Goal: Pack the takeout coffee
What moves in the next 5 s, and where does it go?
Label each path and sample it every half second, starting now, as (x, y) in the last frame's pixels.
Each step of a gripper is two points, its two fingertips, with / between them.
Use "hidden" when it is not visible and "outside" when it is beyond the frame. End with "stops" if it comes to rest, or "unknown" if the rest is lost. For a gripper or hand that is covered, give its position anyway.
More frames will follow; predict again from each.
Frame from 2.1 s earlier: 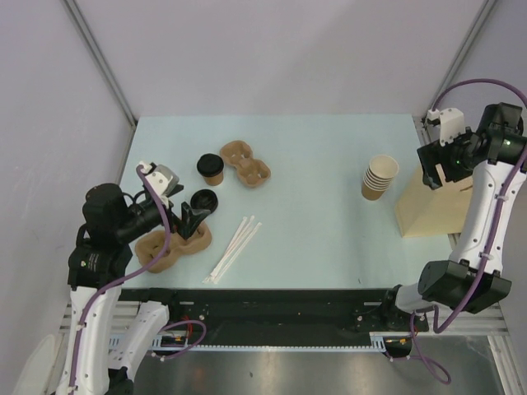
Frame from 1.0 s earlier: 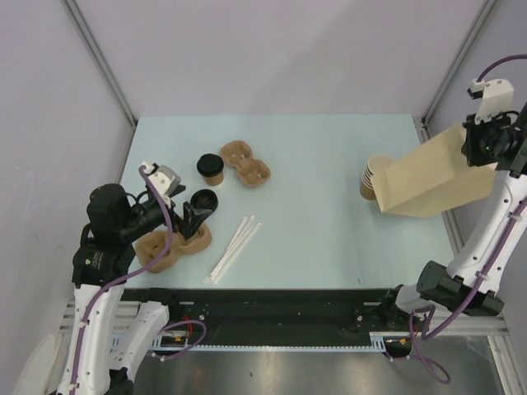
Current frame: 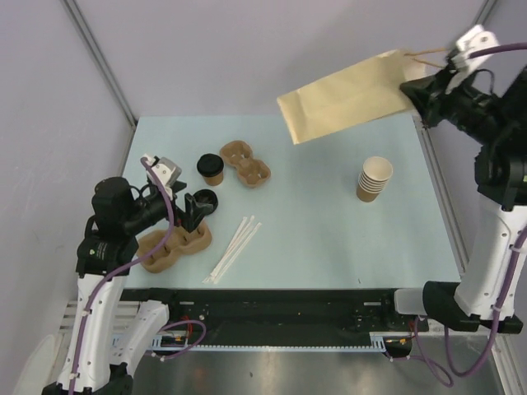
brown paper bag: (352, 95) (279, 213) (308, 210) (305, 200) (314, 200) (315, 200) (315, 200) (314, 202) (310, 211) (310, 218) (310, 220)
robot's left gripper: (188, 185)/(212, 204) (191, 184)/(215, 198) (190, 183)/(214, 195) (189, 183)/(214, 195) (199, 178)/(220, 193) (250, 138)/(267, 157) (301, 133)/(316, 153) (303, 151)/(305, 152) (270, 165)/(270, 165) (265, 185)/(265, 185) (267, 203)/(267, 203)
robot's right gripper: (400, 84)/(400, 84) (303, 172)/(303, 172) (311, 175)/(311, 175) (306, 219)/(305, 215) (301, 203)/(304, 170) (354, 147)/(376, 130) (359, 154)/(374, 150) (358, 165)/(360, 164) (366, 175)/(366, 175) (366, 188)/(366, 188) (361, 207)/(361, 207)

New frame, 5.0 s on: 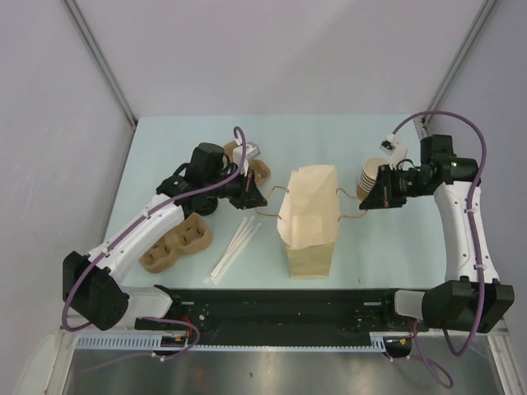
robot's left gripper: (267, 203)/(267, 203) (279, 209)/(279, 209) (272, 176)/(281, 188) (261, 158)/(274, 179) (213, 115)/(234, 131) (214, 100)/(235, 111) (214, 126)/(232, 135) (213, 144)/(228, 151) (217, 151)/(227, 155) (220, 149)/(230, 153) (227, 149)/(230, 150)
robot's right gripper: (361, 207)/(361, 207) (350, 213)/(350, 213) (352, 187)/(366, 179) (344, 165)/(362, 147) (317, 169)/(328, 149) (315, 172)/(321, 158) (316, 170)/(319, 162) (315, 171)/(318, 163) stops

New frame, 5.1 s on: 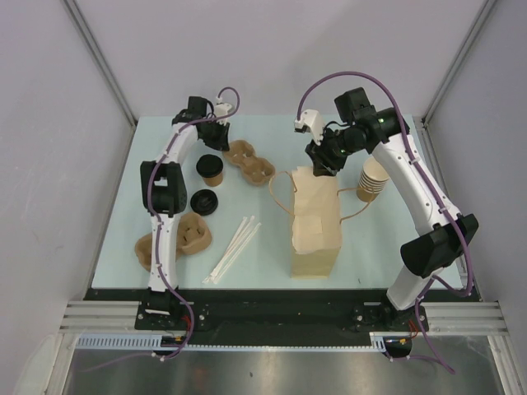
brown paper bag: (316, 221) (316, 221) (316, 221) (315, 219) (309, 218) (308, 219) (309, 220) (307, 220) (302, 222) (301, 223) (294, 225)
pulp two-cup carrier: (249, 162) (252, 161) (246, 135) (236, 125) (248, 142) (279, 166) (299, 183) (305, 196) (299, 221) (299, 231) (295, 235)
robot's left gripper: (228, 149)/(229, 149) (233, 146)/(233, 146) (225, 105)/(225, 105) (206, 95)/(206, 95) (195, 111)/(195, 111) (261, 140)/(261, 140) (285, 154)/(285, 154) (296, 167)/(296, 167) (298, 193)/(298, 193) (301, 205)/(301, 205) (295, 209)/(295, 209)
robot's right gripper: (314, 174)/(318, 166) (316, 175)/(319, 168) (316, 177)/(322, 163) (317, 170)/(317, 170) (316, 173)/(316, 173) (314, 176)/(314, 176) (314, 177)/(314, 177) (313, 177)/(313, 177) (311, 178)/(311, 178) stops

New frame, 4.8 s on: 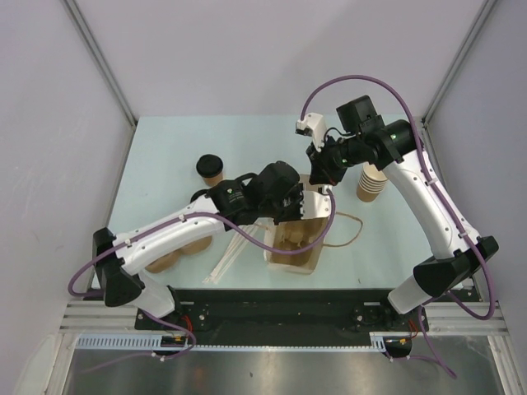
brown paper bag: (296, 224) (290, 227) (287, 229) (285, 229) (282, 228) (281, 229) (282, 230) (287, 230) (278, 242) (284, 239) (293, 235)
pulp two-cup carrier: (296, 233) (294, 239) (292, 241) (291, 240) (288, 238) (285, 236) (287, 235) (291, 235) (282, 249) (287, 246) (293, 244)
robot's left gripper: (299, 207)/(299, 207) (297, 211)/(297, 211) (297, 214)/(297, 214) (297, 213)/(297, 215) (295, 206)/(296, 219) (298, 197)/(300, 216) (293, 185)/(296, 209) (211, 112)/(234, 143) (192, 151)/(216, 163) (196, 147)/(220, 151) (191, 145)/(215, 150)
robot's right gripper: (310, 182)/(310, 182) (309, 183)/(309, 183) (309, 184)/(309, 184) (309, 185)/(309, 185) (309, 184)/(309, 184) (309, 187)/(309, 187) (311, 189)/(311, 189) (317, 192)/(317, 192) (306, 205)/(306, 205) (310, 201)/(310, 201) (309, 188)/(309, 188)

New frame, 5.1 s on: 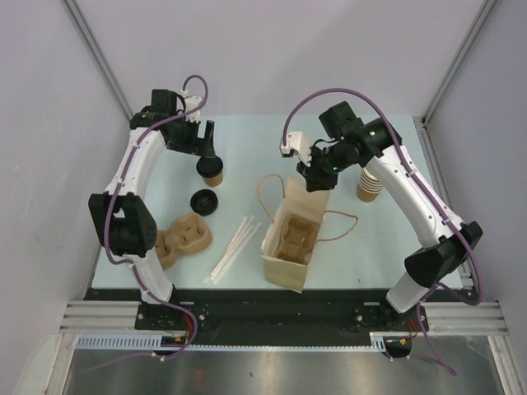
brown paper bag: (295, 235) (295, 235) (295, 235) (295, 235) (295, 235) (295, 235) (295, 234) (296, 228) (296, 221) (294, 224) (294, 225)
pulp two-cup carrier: (295, 244) (295, 244) (295, 244) (295, 244) (295, 244) (295, 244) (295, 243) (295, 239) (296, 231) (295, 234) (295, 235)
coffee cup with black lid: (211, 170) (211, 170) (211, 170) (211, 170) (211, 170) (210, 170) (207, 152) (217, 119) (272, 155) (283, 191) (292, 211)
robot's left gripper: (190, 150)/(214, 155) (194, 156)/(216, 161) (195, 158)/(217, 162) (197, 160)/(219, 163) (198, 163)/(219, 166) (200, 163)/(218, 165) (195, 144)/(215, 149) (201, 106)/(218, 120) (267, 140)/(270, 173) (281, 174)/(280, 207) (295, 192)/(293, 223)
robot's right gripper: (308, 190)/(308, 188) (304, 199)/(309, 180) (303, 197)/(311, 173) (305, 193)/(314, 169) (306, 189)/(314, 165) (306, 188)/(315, 165) (308, 187)/(317, 164) (311, 177)/(311, 177) (307, 174)/(307, 174) stops

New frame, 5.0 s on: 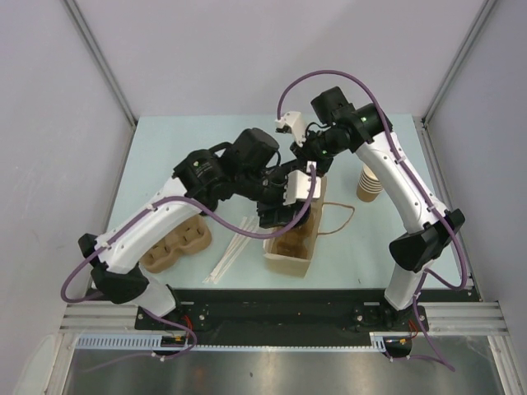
brown paper bag: (295, 225) (290, 225) (282, 220) (283, 220) (283, 220) (289, 220) (293, 222) (293, 218) (290, 208) (287, 217) (284, 226)
pulp two-cup carrier: (295, 235) (292, 237) hidden (284, 229) (284, 229) (290, 229) (294, 232) (295, 227) (296, 217) (293, 222) (290, 227)
robot's left gripper: (294, 192)/(292, 223) (296, 201)/(297, 228) (285, 197)/(288, 222) (286, 202)/(284, 229) (285, 204)/(283, 230) (280, 203)/(278, 229) (280, 201)/(278, 227) (280, 203)/(279, 229) (276, 209)/(276, 236) (274, 220)/(275, 248) (288, 217)/(289, 245)
robot's right gripper: (303, 176)/(303, 176) (308, 178)/(308, 178) (311, 187)/(311, 187) (311, 180)/(321, 161) (301, 176)/(302, 161) (308, 172)/(308, 172) (313, 193)/(317, 173) (307, 193)/(307, 192) (310, 187)/(310, 187) (305, 204)/(305, 204) (300, 210)/(300, 210)

